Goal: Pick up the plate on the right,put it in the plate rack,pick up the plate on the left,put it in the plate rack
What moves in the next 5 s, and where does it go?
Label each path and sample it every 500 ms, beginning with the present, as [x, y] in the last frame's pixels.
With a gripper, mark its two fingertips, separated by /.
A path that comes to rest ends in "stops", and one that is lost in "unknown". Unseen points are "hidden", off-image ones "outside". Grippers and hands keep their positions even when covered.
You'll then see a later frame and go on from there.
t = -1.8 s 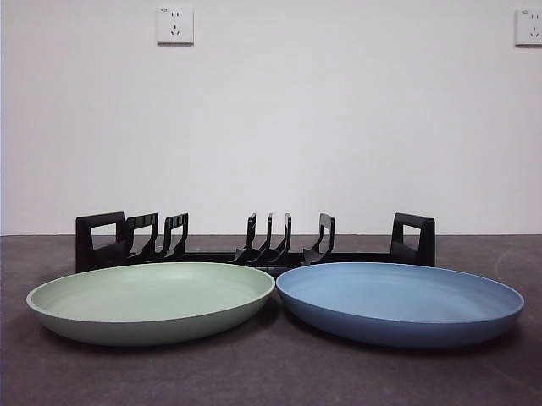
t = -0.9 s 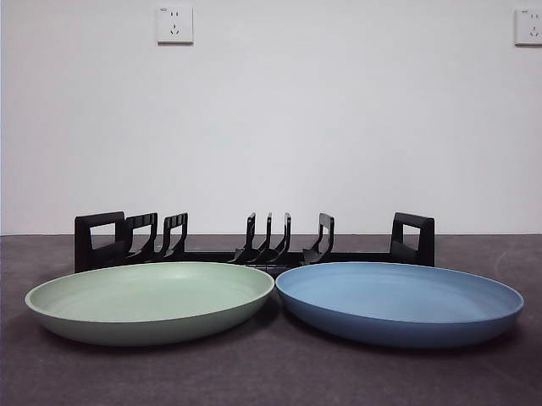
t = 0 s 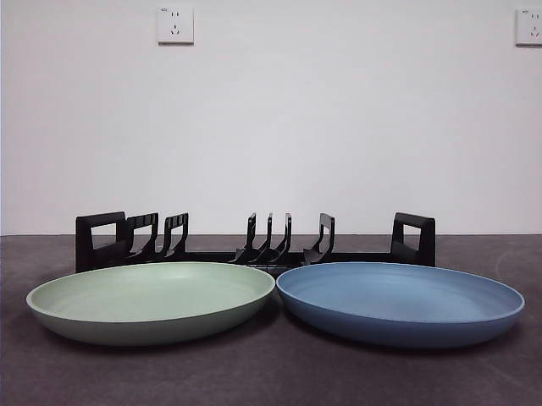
blue plate: [400, 304] [400, 304] [400, 305] [404, 294] [402, 227] [390, 192] [363, 189] [328, 161] [288, 47] [206, 89] [178, 95]
left gripper: outside outside [139, 69]/[105, 103] [184, 56]/[152, 87] [224, 86]/[224, 69] [265, 183]/[281, 128] [286, 232]/[293, 186] [299, 194]/[296, 168] [314, 38]/[307, 29] [225, 54]/[214, 50] [189, 51]/[177, 48]
right gripper: outside outside [474, 277]/[507, 287] [489, 286]/[499, 287] [495, 212]/[504, 215] [482, 177]/[491, 180] [461, 162]/[480, 181] [445, 114]/[476, 147] [470, 0]/[504, 2] outside outside

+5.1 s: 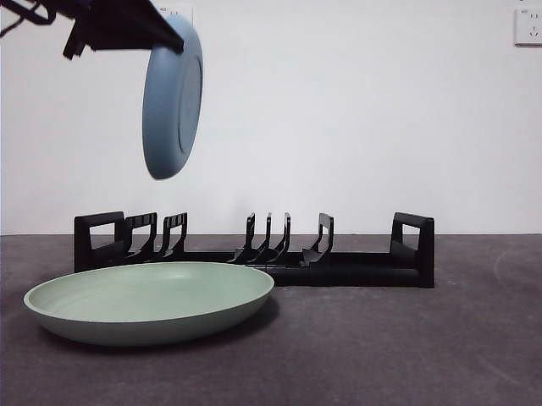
blue plate: [173, 96] [176, 143] [172, 155] [166, 185] [163, 189] stops
green plate: [151, 303] [151, 303] [151, 303] [151, 303] [151, 303] [151, 303] [151, 303] [151, 303] [160, 309] [218, 252] [261, 174]
left gripper: [181, 50]/[169, 47] [188, 100]/[176, 97] [185, 114]/[174, 111] [183, 144]/[171, 141] [186, 140]/[153, 156] outside outside outside outside [193, 21]/[212, 7] [264, 116]/[250, 109]
right gripper: outside [491, 0]/[523, 3] [491, 0]/[524, 6] [490, 0]/[524, 6] [459, 2]/[514, 27] [372, 81]/[421, 122] [287, 198]/[328, 230] [256, 266]/[285, 282] [270, 292]/[281, 295] [324, 236]/[332, 235] [367, 165]/[375, 166]

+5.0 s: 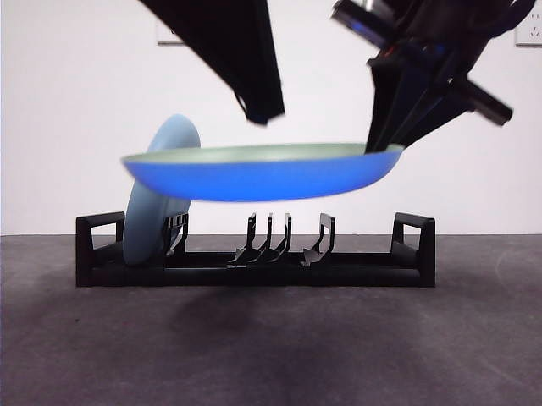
green plate: [263, 171] [293, 119] [313, 135] [356, 97] [357, 76] [336, 83] [322, 110] [318, 157] [313, 175] [314, 187] [318, 193]
left gripper: [268, 121]/[252, 114] [299, 161]/[286, 139] [306, 149]/[297, 134] [384, 90]/[375, 78] [377, 10]/[364, 8] [353, 20]/[340, 19] [338, 53]/[325, 53] [337, 110]/[325, 108] [333, 135]/[321, 133] [335, 152]/[320, 152] [340, 146]/[314, 157]
right gripper: [368, 162]/[377, 163] [402, 106]/[411, 108] [414, 58]/[441, 89] outside outside outside outside outside outside outside outside

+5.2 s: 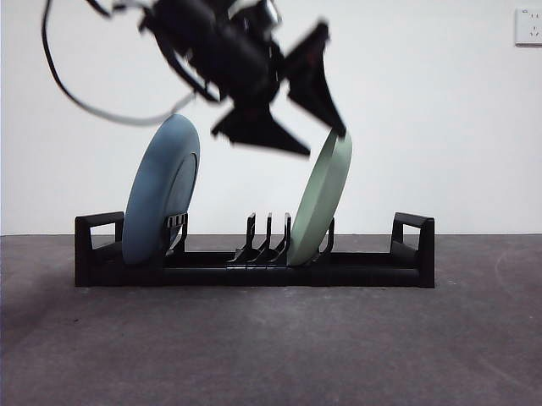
left gripper: [343, 134]/[309, 154] outside outside outside [13, 35]/[0, 68] [5, 54]/[0, 86] outside outside outside outside outside

